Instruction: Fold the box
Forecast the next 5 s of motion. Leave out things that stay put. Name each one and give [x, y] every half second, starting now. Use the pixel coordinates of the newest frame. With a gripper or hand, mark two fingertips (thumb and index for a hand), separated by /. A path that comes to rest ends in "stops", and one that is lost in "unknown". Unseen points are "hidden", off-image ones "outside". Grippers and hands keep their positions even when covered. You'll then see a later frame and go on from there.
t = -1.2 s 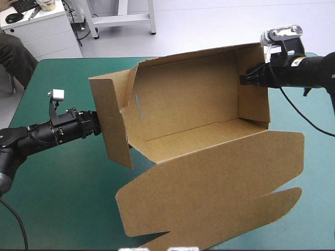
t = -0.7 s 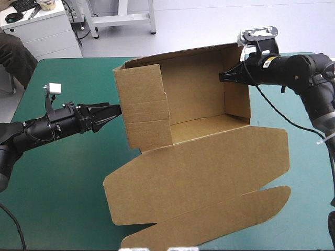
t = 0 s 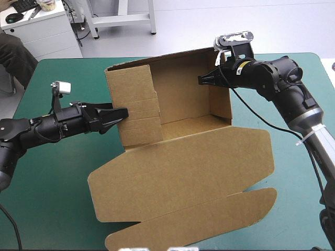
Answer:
brown cardboard box: [180, 146] [175, 146] [171, 150] [168, 155] [174, 168] [181, 178] stops
left gripper: [127, 111]/[128, 115] [141, 100]/[140, 103] [125, 99]/[128, 101] [113, 102]/[119, 102] [121, 121]/[126, 122] [129, 137]/[133, 137] [128, 139]/[139, 140] [117, 128]/[136, 131] [91, 119]/[115, 121] [41, 142]/[69, 143] [33, 167]/[58, 167]
right gripper: [215, 77]/[219, 76] [216, 75]/[220, 75] [214, 79]/[218, 78] [213, 85]/[217, 85] [214, 104]/[218, 103] [215, 118]/[219, 118] [207, 126]/[222, 123] [203, 124]/[226, 119] [209, 117]/[230, 112] [208, 122]/[229, 116] [201, 129]/[224, 124]
human hand: [11, 5]/[17, 0] [11, 5]/[17, 0] outside outside outside outside [15, 12]/[21, 14] stops

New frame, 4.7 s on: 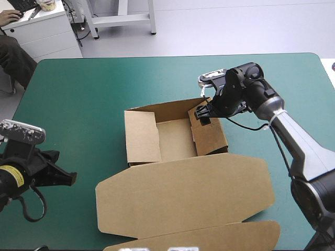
brown cardboard box: [184, 178] [184, 178] [204, 169] [224, 160] [243, 152] [262, 151] [273, 150] stops
left gripper: [28, 155]/[57, 155] [35, 173]/[59, 173] [34, 173]/[58, 173] [34, 173]/[57, 172] [33, 173]/[56, 172] [33, 173]/[56, 172] [33, 173]/[56, 172] [33, 173]/[56, 172] [33, 177]/[58, 177] [34, 185]/[62, 186] [34, 192]/[66, 195]
right gripper: [205, 124]/[227, 119] [199, 131]/[223, 126] [227, 120]/[244, 117] [256, 109]/[266, 107] [283, 100]/[290, 101] [303, 103]/[318, 104] [314, 97]/[334, 100] [313, 81]/[334, 84] [302, 102]/[326, 103] [285, 148]/[311, 145] [267, 195]/[297, 186]

